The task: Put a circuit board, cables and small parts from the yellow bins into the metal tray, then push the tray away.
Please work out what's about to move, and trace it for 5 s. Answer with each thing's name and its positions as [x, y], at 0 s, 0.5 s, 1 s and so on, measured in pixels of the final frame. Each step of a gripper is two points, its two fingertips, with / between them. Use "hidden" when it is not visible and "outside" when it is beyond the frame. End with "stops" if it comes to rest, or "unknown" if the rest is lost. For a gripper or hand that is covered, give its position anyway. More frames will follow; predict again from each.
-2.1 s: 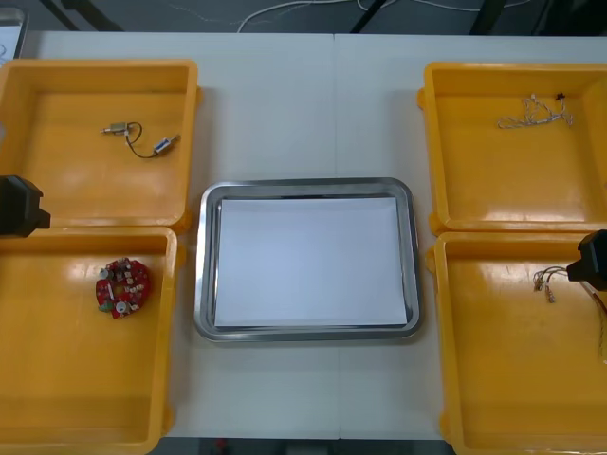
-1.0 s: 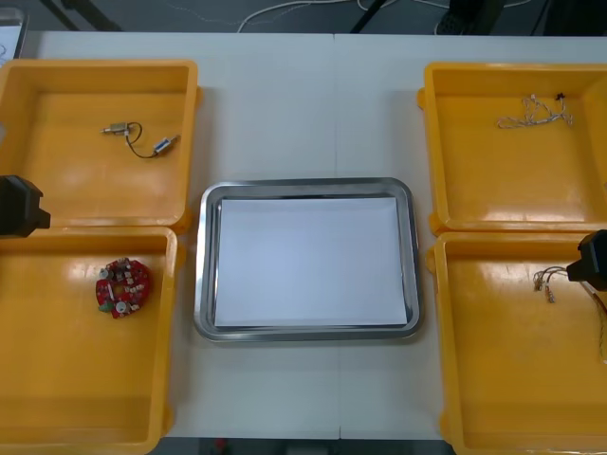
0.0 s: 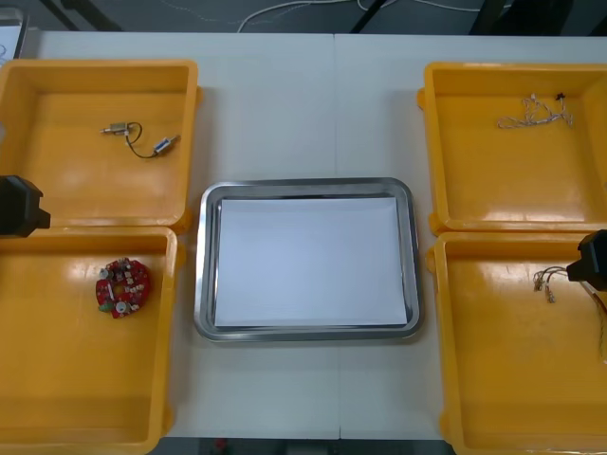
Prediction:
robot's left gripper: [47, 222]/[10, 225] [47, 222]/[10, 225] [48, 222]/[9, 225] [48, 222]/[9, 225] [51, 227]/[13, 224] [51, 250]/[14, 245] [44, 269]/[8, 258] [62, 279]/[36, 259] [69, 289]/[52, 261] [79, 316]/[65, 289] [95, 319]/[85, 290]
robot's right gripper: [569, 276]/outside [569, 276]/outside [569, 276]/outside [569, 276]/outside [573, 298]/outside [585, 308]/outside [588, 319]/outside [598, 326]/outside [598, 347]/outside [590, 345]/outside [584, 348]/outside

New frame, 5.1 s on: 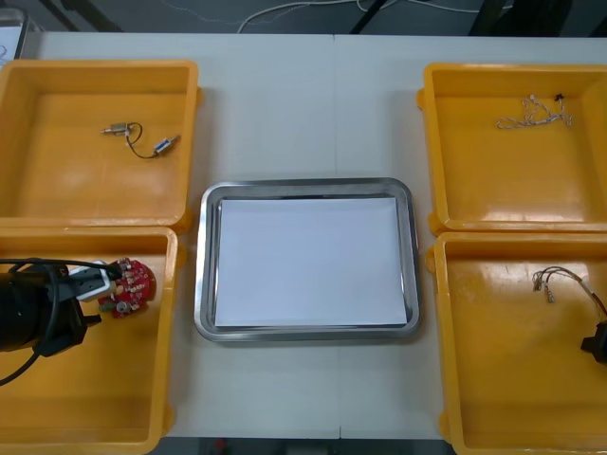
red circuit board: [124, 287] [124, 287] [124, 287] [126, 288] [130, 290] [122, 293] [98, 292] [74, 291] [99, 290] [146, 271] [192, 257]
multicolored wire harness: [575, 300] [575, 300] [574, 302] [567, 308] [550, 317] [536, 323] [532, 330] [528, 337] stops
robot's left gripper: [98, 318]/[88, 289] [107, 320]/[97, 295] [108, 319]/[100, 298] [111, 317]/[106, 302] [112, 311]/[110, 307] [116, 317]/[115, 313] [80, 310]/[79, 305] [63, 323]/[60, 319] [90, 324]/[86, 321] [149, 298]/[144, 295] [196, 288]/[191, 287]
robot's right gripper: [583, 346]/outside [599, 355]/[599, 355] [592, 353]/[592, 353] [587, 357]/[588, 357] [556, 362]/[556, 363] [540, 387]/[541, 387] [541, 400]/[541, 400] [529, 386]/[563, 404] [536, 340]/[570, 358] [536, 330]/[565, 353] [528, 327]/[554, 350]

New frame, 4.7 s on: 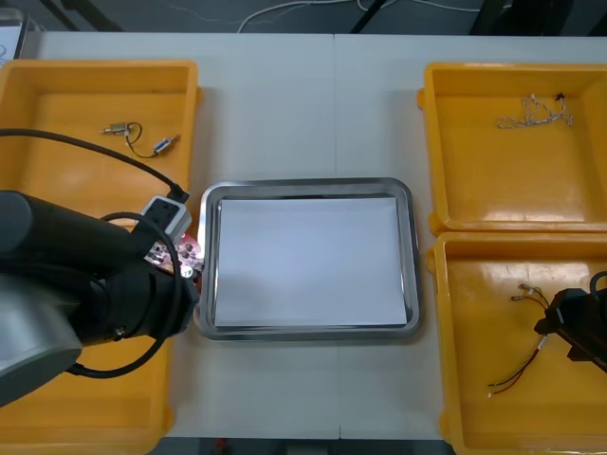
red circuit board: [171, 263] [207, 253] hidden hidden hidden hidden hidden hidden hidden hidden hidden
multicolored wire harness: [528, 337] [528, 337] [528, 337] [528, 337] [525, 335] [527, 331] [536, 319] [548, 301] [555, 291] [544, 266] [507, 251]
robot's left gripper: [173, 297]/[169, 295] [209, 282]/[204, 281] [232, 288]/[227, 287] [253, 307]/[248, 306] [251, 306]/[246, 306] [246, 309]/[242, 309] [249, 307]/[245, 306] [255, 310]/[250, 309] [259, 312]/[254, 311] [269, 310]/[240, 306] [280, 293]/[245, 290]
robot's right gripper: [537, 331]/[565, 354] [522, 328]/[549, 351] [516, 335]/[543, 357] [514, 337]/[541, 358] [527, 344]/[528, 344] [532, 343]/[533, 343] [560, 327]/[561, 327] [570, 294]/[571, 294] [567, 287]/[568, 286] [556, 260]/[557, 259] [526, 244]/[527, 243]

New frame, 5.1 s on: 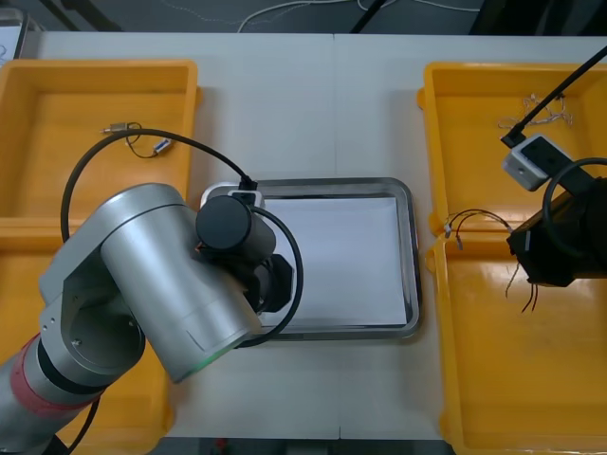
multicolored wire harness: [499, 248] [452, 264] [406, 281] [381, 286] [357, 292] [348, 290] stops
robot's left gripper: [274, 285]/[239, 283] [226, 232]/[191, 228] [151, 197]/[115, 196] [78, 182]/[41, 176] [76, 194]/[43, 181] [108, 179]/[78, 167] [135, 162]/[106, 152] [146, 149]/[119, 140] [162, 145]/[138, 131] [169, 151]/[146, 139] [171, 153]/[148, 140]
robot's right gripper: [513, 244]/[514, 244] [461, 253]/[461, 252] [418, 268]/[419, 267] [367, 268]/[367, 267] [353, 284]/[353, 283] [334, 293]/[336, 286] [333, 305]/[340, 275] [349, 298]/[365, 269] [409, 237]/[439, 222] [476, 197]/[512, 196] [533, 169]/[570, 175]

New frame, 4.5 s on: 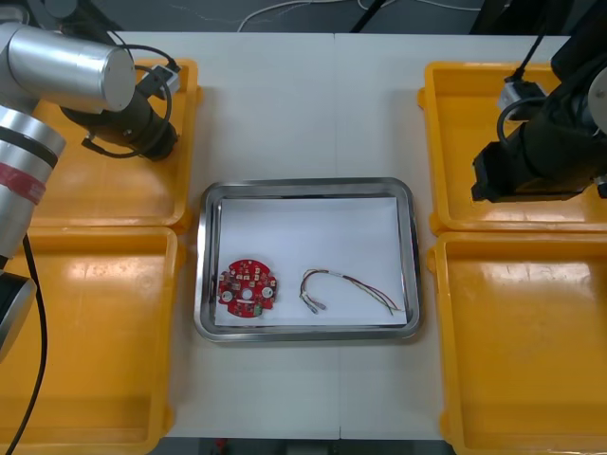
blue solenoid with black wire: hidden hidden hidden hidden hidden [137, 129] [143, 140] [149, 164] hidden hidden hidden
robot's left gripper: [169, 151]/[146, 139] [171, 153]/[148, 140] [171, 155]/[148, 144] [164, 153]/[157, 149] [164, 157]/[156, 153] [151, 143]/[143, 138] [147, 153]/[137, 147] [163, 169]/[152, 166] [196, 189]/[185, 188] [221, 195]/[210, 195] [234, 208]/[224, 207]
robot's right gripper: [476, 197]/[512, 196] [533, 169]/[570, 175] [545, 139]/[579, 149] [553, 101]/[584, 113] [534, 89]/[562, 101] [514, 101]/[540, 112] [492, 113]/[517, 124] [488, 117]/[512, 126] [492, 119]/[508, 124] [503, 121]/[504, 121] [517, 127]/[518, 127]

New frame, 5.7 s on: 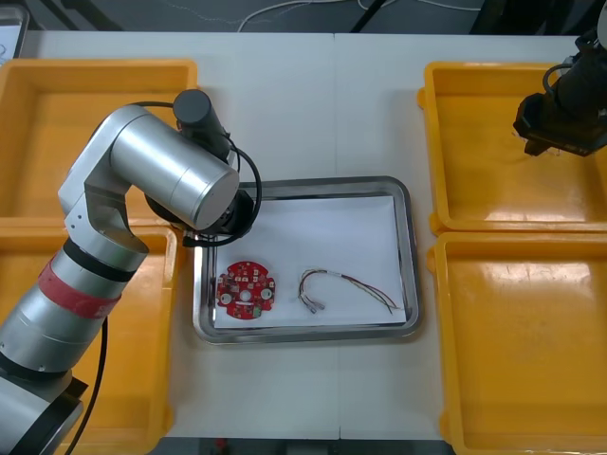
white twisted cable: [541, 136] hidden [524, 172] [524, 172] [524, 172] [523, 172] [513, 176] [509, 173] [505, 169] [510, 161] [521, 153]
robot's left gripper: [229, 224]/[219, 223] [236, 222]/[226, 221] [236, 228]/[226, 227] [238, 222]/[228, 222] [237, 223]/[227, 223] [235, 225]/[226, 225] [243, 226]/[217, 224] [239, 235]/[211, 234] [238, 191]/[209, 191] [195, 181]/[166, 181] [138, 152]/[107, 156]
robot's right gripper: [528, 153]/[528, 153] [521, 178]/[522, 178] [507, 171]/[536, 180] [512, 160]/[539, 175] [522, 150]/[546, 168] [525, 159]/[547, 178] [507, 166]/[527, 185] [501, 166]/[519, 185] [504, 175]/[504, 175] [517, 158]/[518, 158] [539, 144]/[539, 144]

